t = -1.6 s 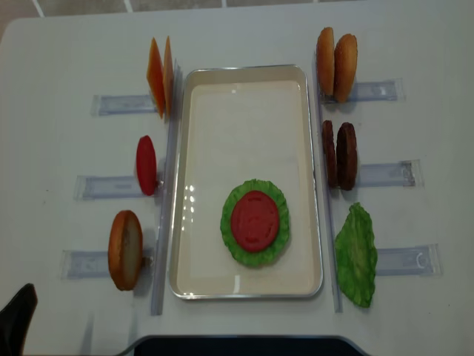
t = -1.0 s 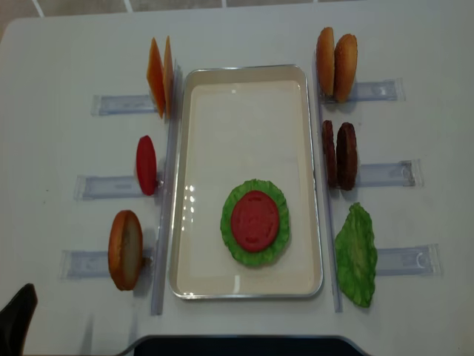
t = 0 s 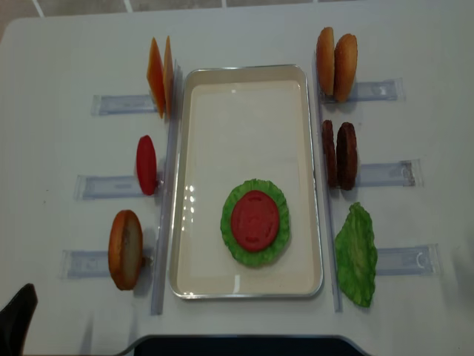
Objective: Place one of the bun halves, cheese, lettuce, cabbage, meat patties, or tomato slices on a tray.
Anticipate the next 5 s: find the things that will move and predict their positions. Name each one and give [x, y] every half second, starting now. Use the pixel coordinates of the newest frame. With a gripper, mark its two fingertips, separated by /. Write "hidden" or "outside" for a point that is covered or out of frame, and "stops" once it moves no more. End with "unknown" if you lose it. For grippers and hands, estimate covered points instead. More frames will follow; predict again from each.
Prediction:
right gripper: outside outside [453, 64]/[473, 77] [427, 68]/[453, 80] [385, 75]/[418, 85] [343, 83]/[384, 91] [319, 117]/[360, 121] [308, 136]/[347, 137] [303, 139]/[341, 140] stops

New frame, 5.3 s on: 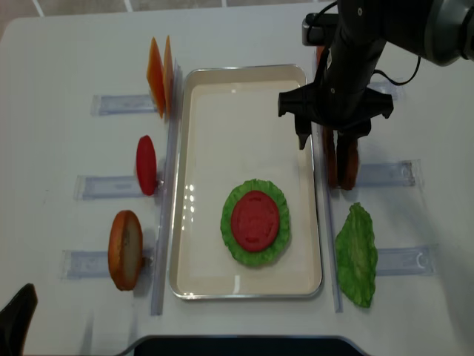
brown meat patty: [330, 154] [330, 154] [334, 154] [334, 144] [321, 132] [287, 135] [257, 167] [234, 203] [237, 204] [241, 206] [244, 208]
right gripper: [301, 148]/[341, 151] [313, 155]/[339, 156] [325, 153]/[340, 153] [329, 142]/[339, 141] [316, 130]/[325, 129] [283, 132]/[291, 132] [256, 164]/[263, 164] [236, 198]/[243, 199] [239, 199]/[246, 201] [244, 202]/[251, 203] [247, 205]/[254, 206]

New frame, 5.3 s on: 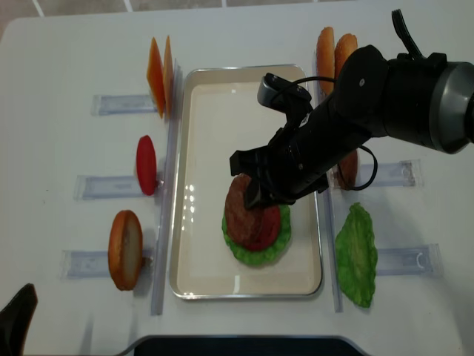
brown meat patty: [244, 209] [247, 211] [251, 213] stops
right gripper: [247, 206]/[255, 207] [242, 207]/[263, 209] [253, 194]/[281, 193] [274, 174]/[308, 171] [323, 136]/[358, 135] [372, 98]/[409, 98] [423, 80]/[454, 83] [453, 87]/[473, 92] outside outside outside

